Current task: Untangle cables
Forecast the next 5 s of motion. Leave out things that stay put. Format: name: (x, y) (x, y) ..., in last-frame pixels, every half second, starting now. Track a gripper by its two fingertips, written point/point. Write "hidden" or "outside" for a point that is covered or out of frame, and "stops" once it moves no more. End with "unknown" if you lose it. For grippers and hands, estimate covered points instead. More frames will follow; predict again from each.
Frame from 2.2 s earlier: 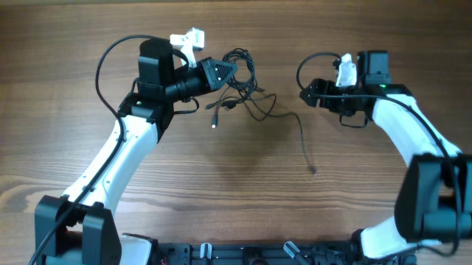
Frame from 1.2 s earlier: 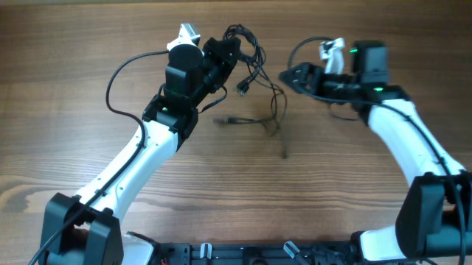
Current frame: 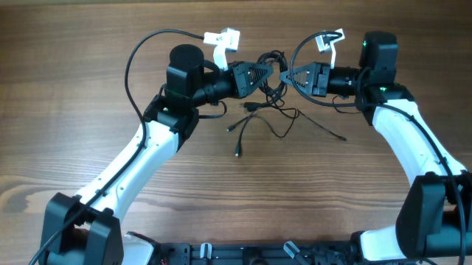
tangled black cables: (273, 99) (277, 95) (281, 90) (285, 88) (284, 91) (284, 94) (286, 107) (279, 107) (284, 111) stops
robot's left gripper: (270, 70)/(271, 70) (247, 73)/(260, 66) (268, 105)/(283, 102) (268, 96)/(293, 93) (248, 90)/(248, 90) (252, 79)/(252, 79) (288, 105)/(288, 105) (275, 92)/(275, 92) (293, 100)/(300, 105) (242, 81)/(263, 68) (277, 92)/(289, 90)
robot's right gripper: (281, 76)/(283, 76) (289, 68)/(289, 69) (293, 66)/(294, 68) (288, 69)/(289, 71) (296, 70)/(296, 72) (308, 89)/(309, 89) (296, 87)/(297, 88) (294, 98)/(295, 99) (293, 94)/(294, 95) (299, 94)/(300, 95) (303, 94)/(304, 95)

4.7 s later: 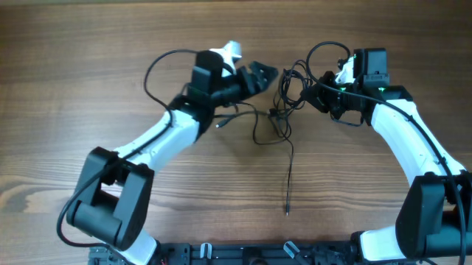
tangled black cables: (285, 107) (285, 108) (286, 109) (286, 109) (283, 111) (279, 115) (279, 115) (282, 109) (286, 101) (290, 94) (295, 94)
robot's left gripper: (261, 81)/(278, 73) (275, 89)/(285, 87) (280, 91)/(285, 90) (282, 91)/(282, 91) (277, 89)/(277, 89) (280, 93)/(280, 93) (281, 93)/(281, 93) (280, 92)/(280, 92) (282, 88)/(282, 88) (259, 97)/(259, 97) (257, 91)/(258, 91)
robot's right gripper: (303, 93)/(303, 94) (303, 94)/(304, 95) (303, 95)/(304, 96) (303, 95)/(304, 96) (312, 91)/(320, 99) (284, 86)/(292, 91) (287, 87)/(296, 92) (285, 93)/(293, 97) (277, 88)/(283, 94) (329, 69)/(329, 69) (385, 56)/(385, 57)

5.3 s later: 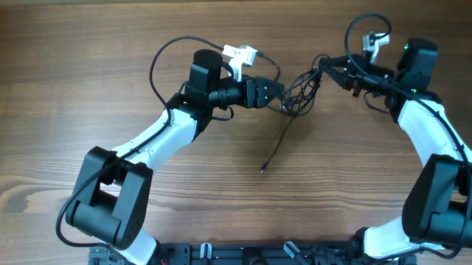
tangled black cables: (298, 96) (302, 99) (291, 107) (290, 107) (287, 108) (283, 105) (279, 101) (279, 102) (282, 108) (285, 113) (277, 109)
robot's left gripper: (267, 84)/(283, 88) (275, 93)/(302, 98) (261, 93)/(286, 93) (266, 99)/(289, 99) (264, 115)/(283, 116) (264, 121)/(264, 121) (266, 107)/(266, 107) (277, 108)/(277, 108) (278, 109)/(278, 109) (276, 121)/(276, 121) (273, 114)/(273, 114)
robot's right gripper: (322, 64)/(322, 64) (317, 71)/(318, 71) (301, 79)/(301, 80) (300, 82)/(300, 82) (293, 82)/(293, 83) (329, 53)/(328, 58) (281, 85)/(284, 87) (276, 87)/(284, 87) (267, 95)/(267, 95) (338, 49)/(338, 49) (332, 64)/(336, 77)

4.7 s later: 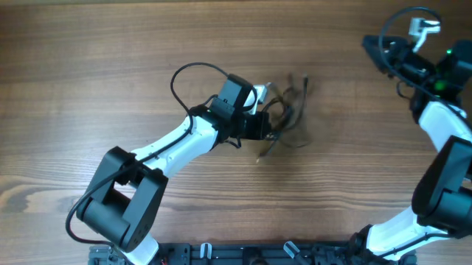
tangled black cables: (286, 115) (270, 105) (284, 94) (282, 94) (284, 94) (291, 87) (288, 85) (274, 97) (273, 96) (276, 97) (299, 105)
robot's left gripper: (270, 129)/(270, 129) (273, 109)/(273, 109) (267, 102)/(267, 102) (251, 103)/(251, 103) (272, 94)/(272, 94) (285, 96)/(285, 96) (251, 119)/(251, 119) (245, 92)/(245, 92) (254, 87)/(254, 87) (260, 97)/(260, 97) (247, 131)/(247, 131)
robot's right gripper: (366, 37)/(365, 44) (285, 89)/(296, 89) (289, 53)/(289, 53) (365, 44)/(364, 59) (289, 79)/(292, 87) (275, 85)/(275, 85) (372, 42)/(372, 42) (359, 41)/(355, 53) (282, 94)/(292, 123) (270, 97)/(272, 103) (384, 39)/(383, 40)

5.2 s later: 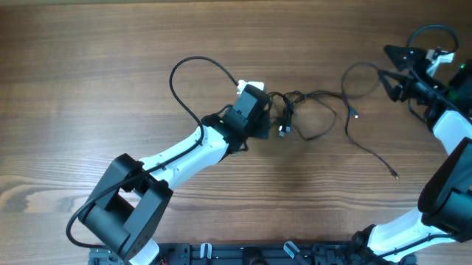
tangled black cables: (313, 110) (311, 113) (303, 109) (284, 88) (280, 90) (286, 98) (294, 107) (275, 95) (281, 102) (286, 118) (286, 119)
robot's left gripper: (259, 118)/(259, 118) (262, 102)/(294, 103) (280, 110)/(280, 110) (266, 75)/(266, 75) (265, 72)/(266, 72) (249, 89)/(249, 89) (279, 109)/(279, 109) (224, 65)/(224, 65) (268, 108)/(268, 108) (281, 119)/(281, 119) (278, 112)/(278, 112)
robot's right gripper: (384, 48)/(378, 70) (329, 68)/(339, 86) (327, 78)/(338, 96) (316, 88)/(312, 86) (253, 110)/(254, 107) (333, 62)/(333, 64) (307, 76)/(309, 64) (335, 67)/(344, 78) (286, 86)/(284, 66) (272, 91)/(269, 79) (269, 103)/(262, 74)

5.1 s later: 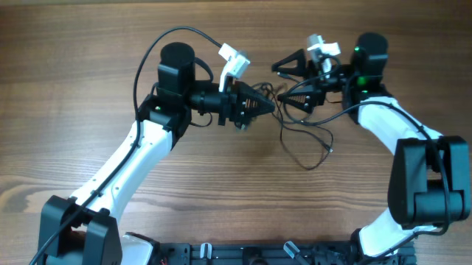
tangled black cables: (286, 118) (288, 118) (294, 109) (305, 113) (316, 140) (319, 142) (321, 143) (323, 144) (310, 139) (278, 128) (274, 105)
robot's left gripper: (273, 108)/(273, 108) (275, 108)/(275, 108) (266, 93)/(272, 99) (251, 84)/(272, 90) (254, 94)/(275, 99) (263, 114)/(292, 121) (279, 111)/(305, 116) (293, 143)/(311, 154) (303, 148)/(303, 148) (237, 109)/(237, 109) (254, 89)/(254, 89)
robot's right gripper: (278, 97)/(273, 69) (263, 103)/(257, 80) (290, 62)/(290, 61) (325, 89)/(325, 89) (320, 125)/(320, 125) (297, 116)/(330, 126) (365, 80)/(401, 103) (372, 84)/(409, 109) (367, 86)/(404, 111) (293, 86)/(311, 84) (285, 90)/(285, 90)

